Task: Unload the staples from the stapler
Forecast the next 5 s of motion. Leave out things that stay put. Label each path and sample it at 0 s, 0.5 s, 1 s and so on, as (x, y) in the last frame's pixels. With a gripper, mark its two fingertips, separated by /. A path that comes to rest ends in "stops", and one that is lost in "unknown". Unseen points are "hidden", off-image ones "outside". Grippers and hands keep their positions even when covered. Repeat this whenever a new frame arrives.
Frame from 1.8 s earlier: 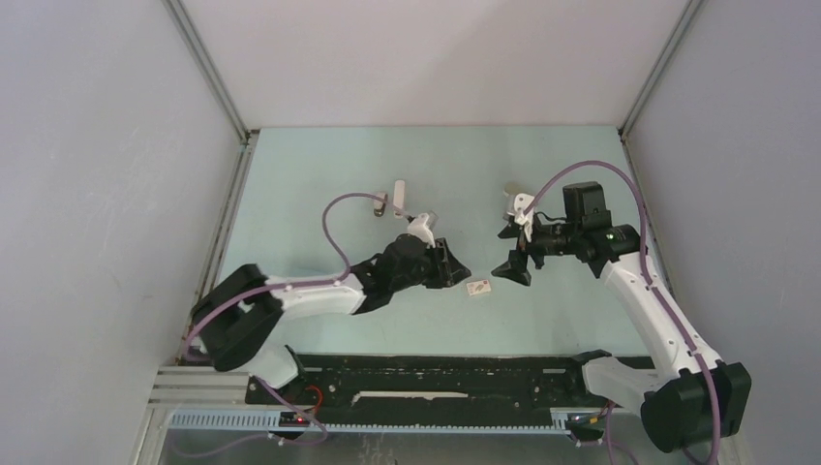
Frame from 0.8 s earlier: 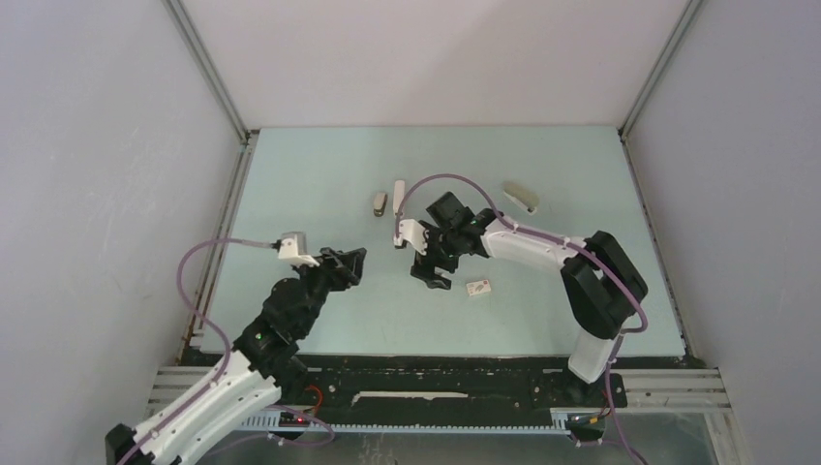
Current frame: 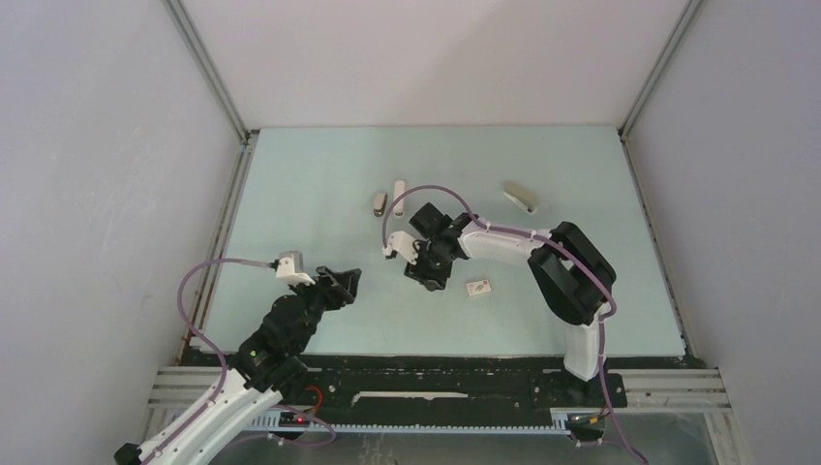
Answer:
robot's left gripper: (338, 273)/(358, 269) (353, 286)/(373, 285) (381, 292)/(401, 304) (406, 294)/(419, 318) (418, 296)/(426, 320) (421, 298)/(428, 319) (422, 288)/(431, 310) (425, 290)/(433, 311) (425, 295)/(433, 316) (425, 296)/(433, 318) (431, 300)/(435, 311)
robot's right gripper: (430, 289)/(433, 275) (430, 308)/(429, 294) (446, 302)/(441, 275) (486, 310)/(477, 281) (488, 300)/(481, 275) (488, 296)/(481, 271) (484, 300)/(477, 278) (483, 298)/(478, 284) (481, 307)/(475, 294) stops

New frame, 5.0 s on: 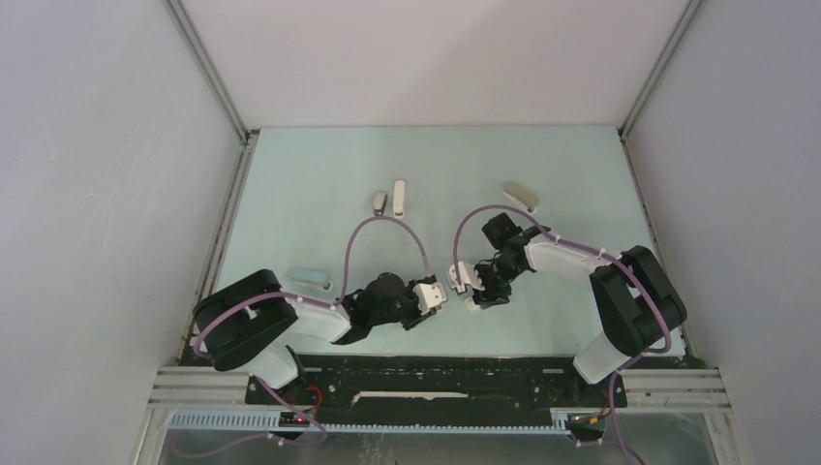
robot's left gripper: (431, 301)/(435, 311) (432, 304)/(435, 314) (434, 307)/(438, 318) (437, 307)/(440, 318) (443, 303)/(446, 314) (446, 306)/(448, 316) (448, 308)/(450, 319) (449, 309)/(451, 320) (448, 308)/(451, 319) stops

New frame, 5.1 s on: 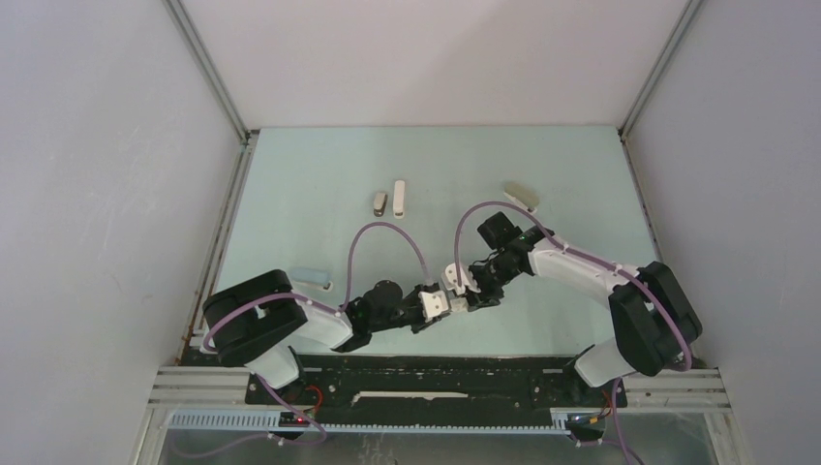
white staple box sleeve: (462, 304) (463, 305) (464, 307) (466, 314) (467, 321) (467, 317) (466, 316) (469, 311) stops
robot's left gripper: (447, 301)/(450, 312) (448, 299)/(451, 310) (445, 300)/(449, 311) (437, 300)/(443, 319) (426, 275)/(442, 305) (408, 286)/(428, 317) (417, 293)/(432, 323) (427, 296)/(436, 320) (433, 301)/(439, 317) (438, 306)/(441, 316) (445, 309)/(447, 317)
robot's right gripper: (468, 311)/(462, 298) (469, 310)/(463, 297) (469, 312)/(463, 291) (481, 306)/(473, 278) (480, 328)/(470, 297) (468, 330)/(463, 299) (469, 325)/(467, 311) (475, 321)/(472, 307) stops

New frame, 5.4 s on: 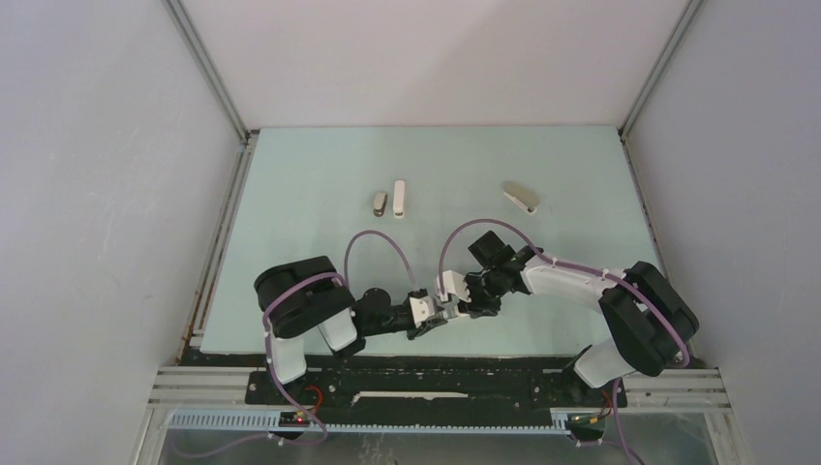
robot's right gripper: (472, 316)/(470, 305) (472, 317)/(469, 305) (472, 317)/(469, 305) (472, 316)/(470, 305) (473, 318)/(469, 304) (476, 319)/(471, 299) (477, 319)/(473, 305) (476, 320)/(472, 307) (476, 320)/(472, 307) (477, 320)/(473, 303) (484, 314)/(480, 290)

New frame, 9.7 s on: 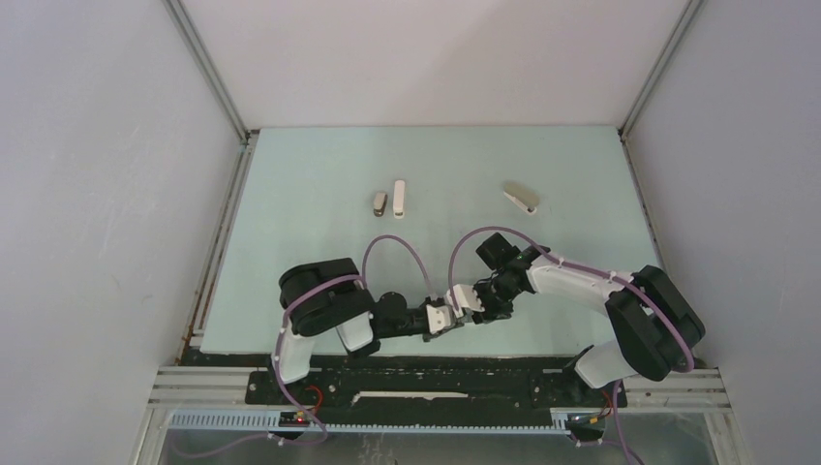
robot's left gripper: (462, 312)/(464, 321) (463, 312)/(465, 321) (462, 311)/(466, 320) (457, 302)/(467, 322) (443, 289)/(459, 316) (435, 314)/(440, 320) (450, 324)/(450, 324) (456, 320)/(456, 320) (439, 316)/(450, 325) (429, 306)/(447, 337) (447, 300)/(461, 330)
robot's right gripper: (485, 323)/(479, 311) (483, 321)/(478, 309) (482, 319)/(478, 308) (486, 325)/(478, 301) (490, 307)/(488, 282) (499, 302)/(499, 297) (499, 307)/(499, 304) (497, 308)/(496, 305) (503, 303)/(503, 294) (502, 304)/(501, 272) (495, 325)/(483, 292)

